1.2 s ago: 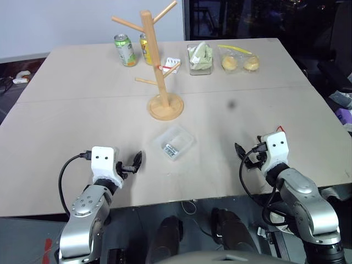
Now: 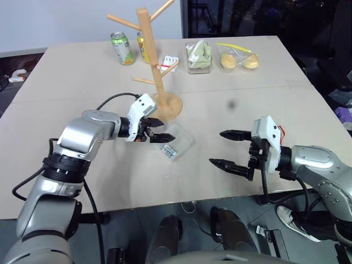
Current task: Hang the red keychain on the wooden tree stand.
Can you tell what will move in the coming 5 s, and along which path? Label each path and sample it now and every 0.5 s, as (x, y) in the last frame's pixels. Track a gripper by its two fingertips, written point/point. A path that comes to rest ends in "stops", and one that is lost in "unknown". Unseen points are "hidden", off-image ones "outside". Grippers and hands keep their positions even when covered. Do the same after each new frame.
clear plastic box with batteries: (173, 142) (171, 142) (145, 137) (60, 119) (52, 125) (53, 126) (50, 127) (46, 128) stops
red keychain with keys: (281, 144) (281, 144) (281, 144) (281, 144) hidden (281, 144) (281, 144) (280, 144) (279, 144) (262, 133) (218, 106)
left gripper: (175, 138)/(164, 124) (172, 138)/(166, 132) (147, 134)/(142, 131) (69, 125)/(54, 122) (49, 131)/(45, 125) (73, 119)/(68, 105) (160, 111)/(143, 96) (202, 137)/(194, 114) (203, 140)/(195, 116) (197, 133)/(187, 110) (179, 113)/(162, 96)
right gripper: (209, 160)/(219, 134) (206, 148)/(220, 124) (200, 143)/(215, 119) (191, 142)/(203, 118) (192, 141)/(204, 117) (212, 136)/(228, 117) (249, 131)/(270, 122) (267, 135)/(285, 131) (273, 138)/(281, 135) (259, 131)/(262, 128) (213, 104)/(217, 101)

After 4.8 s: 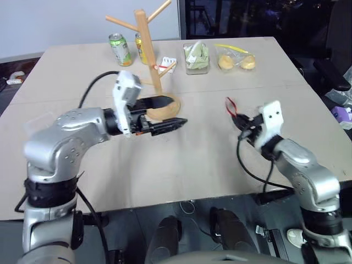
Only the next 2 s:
red keychain with keys: (238, 117) (190, 90) (163, 79) (167, 80) (164, 75)
left gripper: (188, 120)/(174, 100) (166, 102)/(144, 90) (158, 96)/(135, 83) (152, 91)/(128, 78) (148, 88)/(124, 74)
right gripper: (232, 116)/(236, 114) (185, 86)/(189, 82) (163, 79)/(166, 75) (166, 77)/(170, 73) (164, 74)/(168, 70)

